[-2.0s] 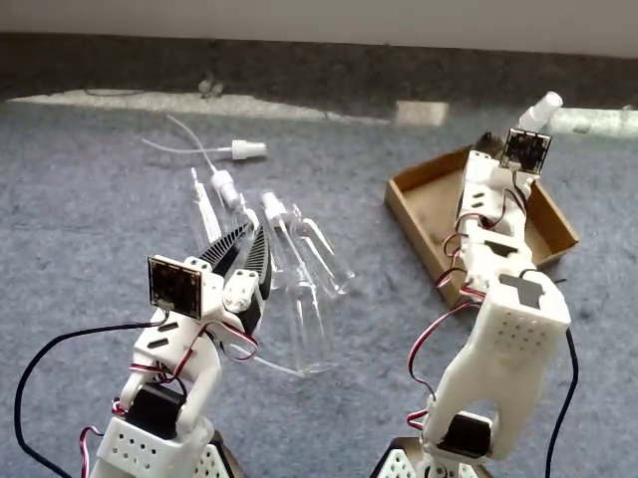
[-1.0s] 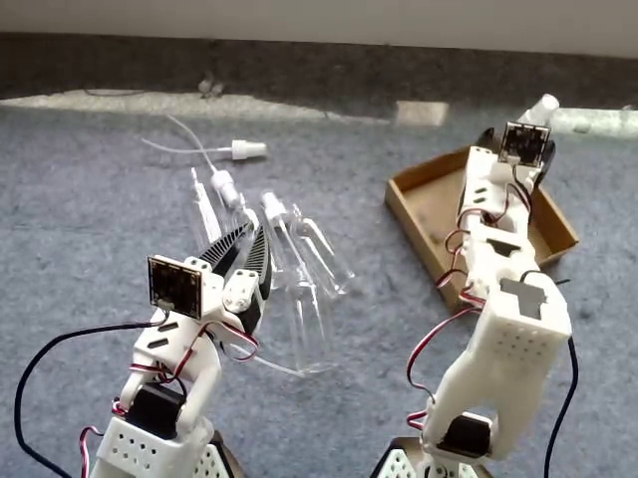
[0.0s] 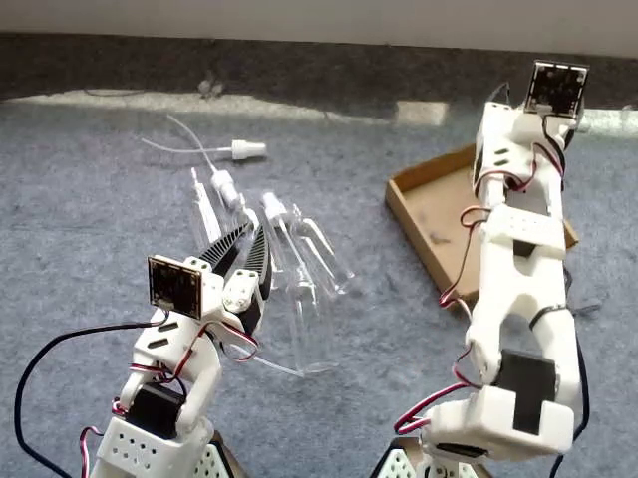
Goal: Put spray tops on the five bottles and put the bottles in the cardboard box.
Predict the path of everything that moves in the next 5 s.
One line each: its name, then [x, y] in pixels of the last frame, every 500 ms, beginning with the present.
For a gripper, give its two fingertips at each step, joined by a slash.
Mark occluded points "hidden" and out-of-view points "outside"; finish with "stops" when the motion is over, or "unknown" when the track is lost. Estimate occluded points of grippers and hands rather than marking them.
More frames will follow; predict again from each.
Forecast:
clear plastic bottle: [320, 254] [320, 254] [320, 254] [320, 254] [320, 254] [320, 254] [322, 252] [345, 235] [372, 196] [389, 202] [404, 221]
left gripper: [248, 223]/[262, 225] [195, 209]/[208, 210] [174, 208]/[186, 208] [158, 208]/[169, 207] [158, 208]/[169, 207] [158, 208]/[169, 207] [158, 208]/[169, 207] [158, 208]/[169, 207] [158, 208]/[169, 207] [155, 218]/[167, 217] [152, 231]/[164, 230]
right gripper: [507, 83]/[580, 102] [528, 74]/[608, 97] [395, 148]/[467, 144] [315, 207]/[365, 194] [301, 218]/[349, 202] [299, 244]/[342, 226] [301, 253]/[336, 237] [323, 233]/[360, 219] [342, 182]/[387, 169] [358, 189]/[411, 176] [375, 212]/[434, 199]

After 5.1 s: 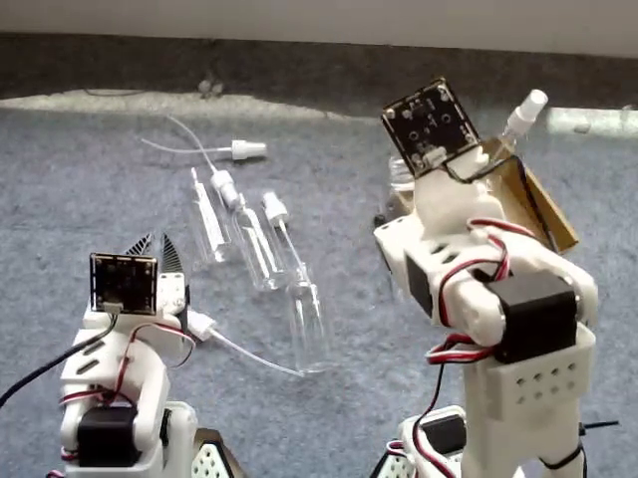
clear plastic bottle: [407, 225] [393, 242] [386, 249] [384, 253] stops
left gripper: [152, 233]/[163, 233] [115, 254]/[131, 255] [104, 288]/[124, 289] [140, 307]/[162, 308] [160, 309]/[189, 304] [161, 310]/[201, 297] [162, 311]/[213, 290] [163, 320]/[217, 298] [165, 329]/[216, 311] [170, 322]/[212, 308] [174, 319]/[210, 308]
right gripper: [379, 216]/[439, 203] [369, 240]/[419, 223] [359, 251]/[407, 231] [356, 252]/[403, 232] stops

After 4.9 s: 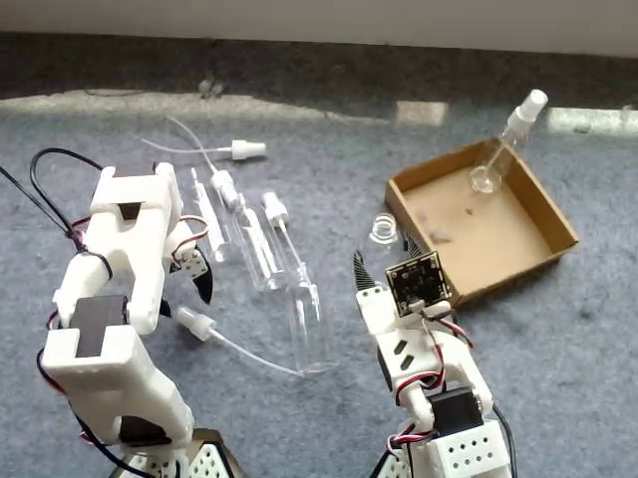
white spray top with tube: [225, 338] [224, 342] [223, 340] [222, 338] [219, 321] [201, 304] [189, 302] stops
clear plastic bottle: [256, 246] [256, 246] [256, 246] [256, 246] [256, 246] [261, 244] [268, 240] stops
white spray top with tube: [286, 234] [286, 234] [286, 234] [286, 234] [286, 234] [293, 230] [303, 225] stops
left gripper: [170, 318]/[209, 305] [186, 327]/[213, 322] [186, 329]/[214, 323] [186, 330]/[214, 325] [186, 312]/[214, 310] [179, 282]/[205, 290] [169, 278]/[196, 287] [164, 282]/[195, 289] [165, 278]/[197, 283] [167, 271]/[199, 276] [170, 270]/[203, 274]

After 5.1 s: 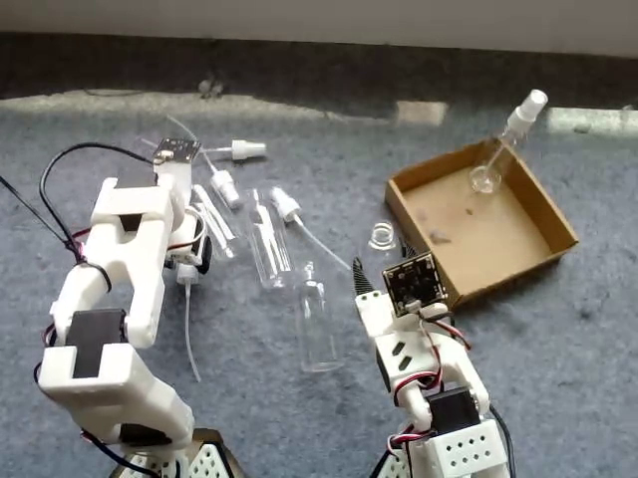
clear plastic bottle: [382, 260] [382, 260] [382, 260] [371, 260] [350, 258] [340, 254] [332, 252] stops
white spray top with tube: [187, 302] [187, 302] [182, 298] [176, 295] hidden hidden [300, 145] [310, 152] [315, 150] [318, 164] [326, 188]
left gripper: [170, 270]/[204, 275] [173, 278]/[205, 282] [171, 275]/[199, 279] [160, 246]/[191, 250] [173, 190]/[208, 193] [230, 138]/[270, 143] [279, 103]/[323, 113] [287, 115]/[332, 128] [292, 115]/[335, 128] [296, 128]/[337, 144] [308, 153]/[345, 170]
right gripper: [356, 257]/[400, 236] [356, 257]/[400, 236] [356, 257]/[400, 236] [345, 255]/[388, 233] [324, 252]/[367, 227] [314, 251]/[357, 223] [305, 250]/[348, 219] stops

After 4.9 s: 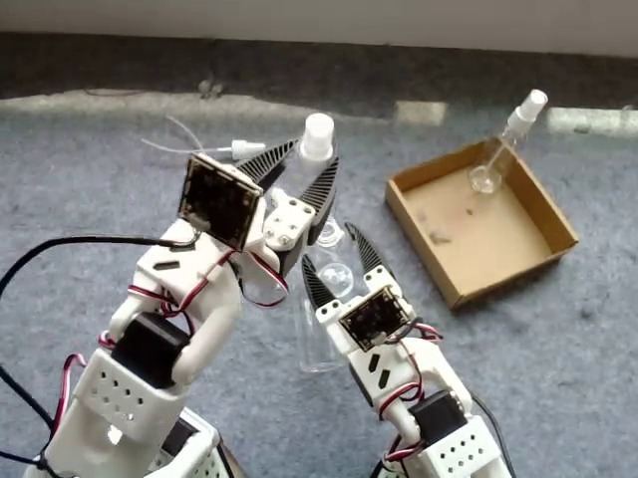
clear plastic bottle: [331, 255] [331, 256] [330, 257] [331, 257] [330, 259] [330, 261] [331, 263] [338, 261] [354, 254] [395, 237] [449, 207]
white spray top with tube: [321, 174] [328, 216] [325, 235] [326, 237] [323, 239] [324, 242] [325, 244] [333, 241] [355, 230] [400, 211] [457, 181]
left gripper: [300, 138]/[338, 156] [314, 186]/[349, 201] [312, 209]/[347, 224] [313, 210]/[348, 224] [308, 214]/[345, 228] [309, 221]/[349, 241] [310, 228]/[353, 253] [291, 230]/[331, 252] [245, 226]/[269, 234] [242, 252]/[259, 256] [248, 263]/[263, 266]
right gripper: [304, 254]/[346, 222] [304, 255]/[346, 224] [303, 256]/[346, 224] [304, 256]/[347, 224] [303, 257]/[345, 225] [304, 259]/[345, 226] [305, 260]/[346, 227] [312, 257]/[354, 226] [329, 248]/[375, 222] [370, 224]/[420, 208] [421, 187]/[480, 179]

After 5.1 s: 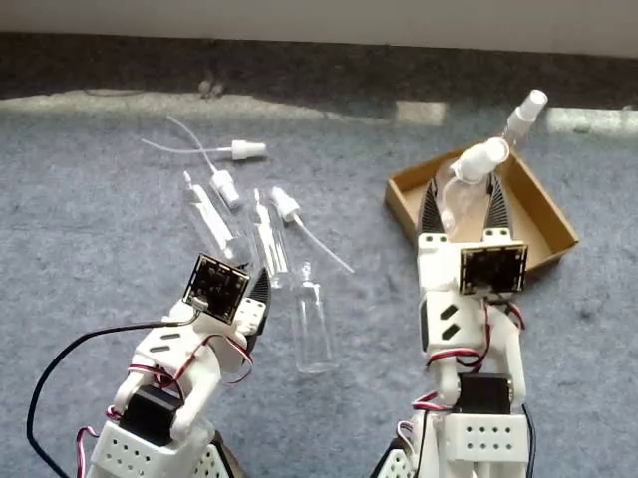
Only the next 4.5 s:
clear plastic bottle: [460, 200] [451, 186] [459, 170] [455, 167] [454, 168] [425, 176] [389, 185] [353, 194] [315, 219] [283, 241]
white spray top with tube: [469, 174] [456, 157] [467, 140] [461, 137] [459, 139] [427, 146] [388, 154] [349, 163] [311, 186] [281, 207]
left gripper: [249, 264]/[264, 267] [250, 273]/[265, 276] [250, 274]/[265, 278] [250, 274]/[265, 278] [250, 274]/[265, 278] [260, 275]/[275, 280] [273, 277]/[287, 283] [286, 279]/[300, 285] [284, 289]/[298, 294] [279, 298]/[294, 303]
right gripper: [432, 179]/[492, 173] [424, 163]/[477, 157] [436, 148]/[484, 143] [431, 150]/[478, 145] [428, 153]/[476, 147] [397, 161]/[446, 150] [358, 171]/[409, 153] [320, 180]/[372, 157] [281, 210]/[332, 180] [249, 238]/[299, 202]

